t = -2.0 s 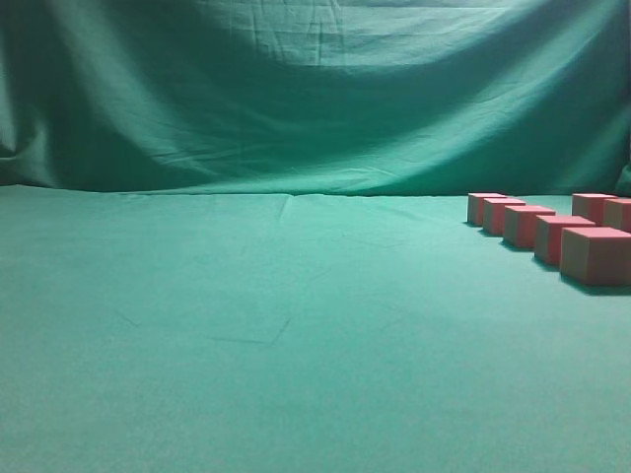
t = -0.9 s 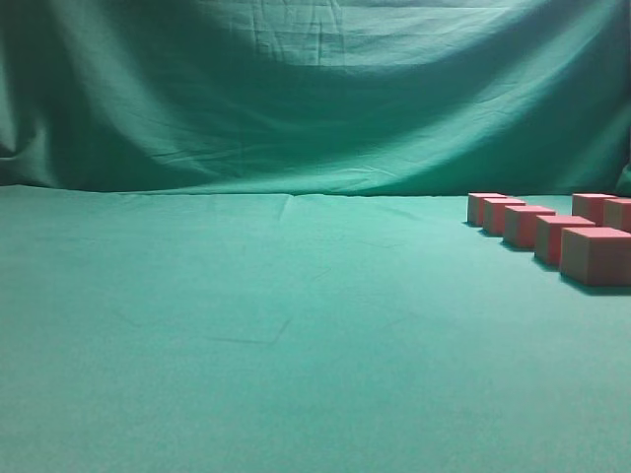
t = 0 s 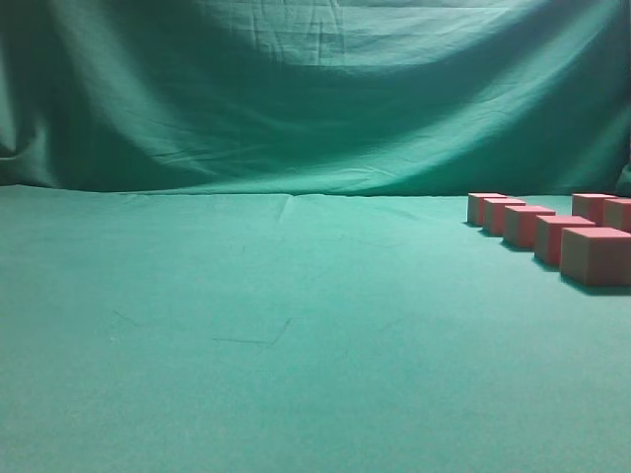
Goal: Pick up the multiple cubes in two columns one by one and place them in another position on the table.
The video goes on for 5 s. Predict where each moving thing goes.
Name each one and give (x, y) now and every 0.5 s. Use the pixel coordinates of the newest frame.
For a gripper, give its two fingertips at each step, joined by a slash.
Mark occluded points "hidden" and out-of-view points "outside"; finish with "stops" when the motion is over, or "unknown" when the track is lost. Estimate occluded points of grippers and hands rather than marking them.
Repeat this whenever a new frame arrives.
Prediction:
pink cube: (599, 256) (599, 256) (599, 256) (599, 256) (599, 256) (599, 256) (599, 256) (566, 190) (526, 112) (486, 40) (427, 129)
black robot gripper: outside outside outside outside (588, 176)/(629, 176) (560, 231)/(629, 231) (532, 270)/(629, 268) (509, 209)/(596, 206) (487, 131)/(553, 127) (463, 59)/(510, 55) (409, 146)/(446, 142)

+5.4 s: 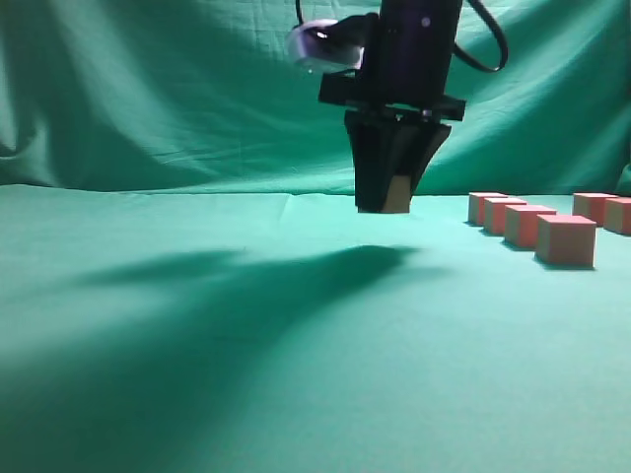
pink cube: (385, 193) (385, 212) (385, 223) stops
black robot gripper: (370, 209)/(399, 204) (371, 228)/(399, 222) (371, 238)/(399, 232) (370, 239)/(399, 234) outside outside outside outside outside outside outside

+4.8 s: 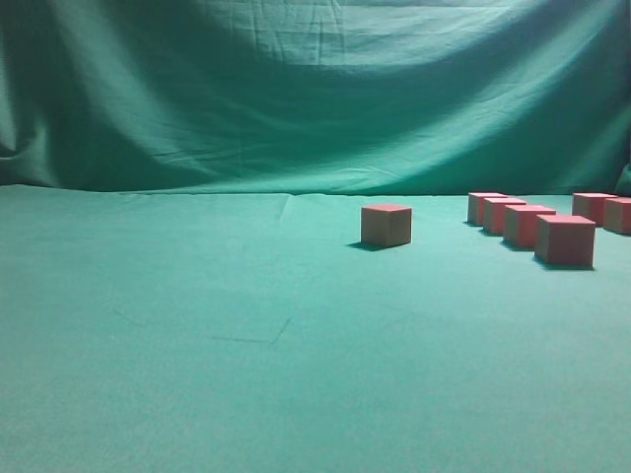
pink cube: hidden hidden hidden hidden hidden hidden (317, 167) (325, 191) (333, 215) (328, 214) (327, 216)
black robot gripper: outside outside outside outside outside outside (304, 176)/(326, 170) (314, 201)/(334, 195) (324, 225)/(342, 219) (319, 224)/(337, 218) (318, 227)/(336, 221)

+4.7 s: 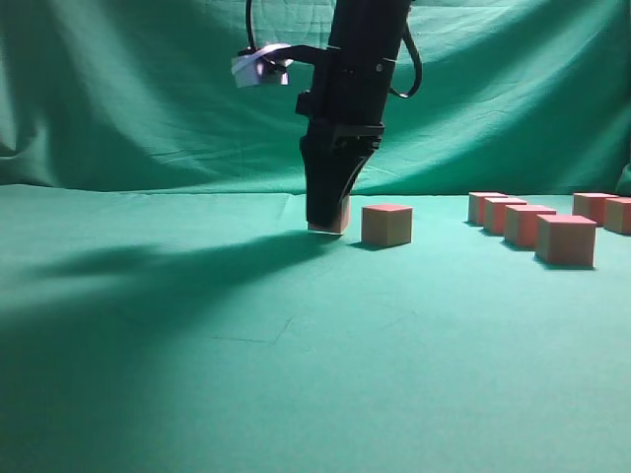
black robot gripper: (319, 224)/(337, 218) (317, 229)/(336, 223) (317, 232)/(335, 226) (317, 237)/(337, 228) (305, 198)/(333, 188) (284, 109)/(320, 105) outside outside outside outside (541, 195)/(601, 195)

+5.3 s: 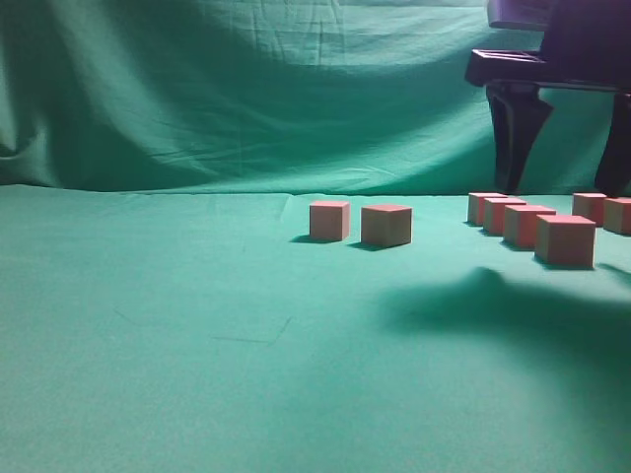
pink cube: (565, 240) (565, 240) (561, 240) (499, 146) (353, 56) (243, 140) (246, 178) (264, 188) (265, 223) (271, 219) (272, 220)
black robot gripper: (506, 193)/(606, 196) (513, 236)/(600, 238) (534, 238)/(586, 236) (475, 141)/(525, 139) (335, 50)/(372, 49) (228, 140)/(253, 135) (239, 183)/(251, 177) (256, 192)/(268, 186) (260, 228)/(270, 222) (266, 225)/(276, 219) (267, 226)/(276, 220)

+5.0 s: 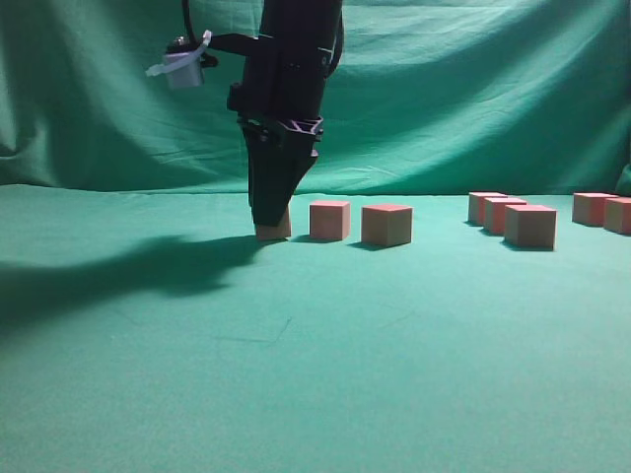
black robot gripper: (267, 226)/(276, 220) (266, 226)/(276, 220) (260, 238)/(276, 228) (256, 103)/(276, 94) outside outside outside outside outside outside outside

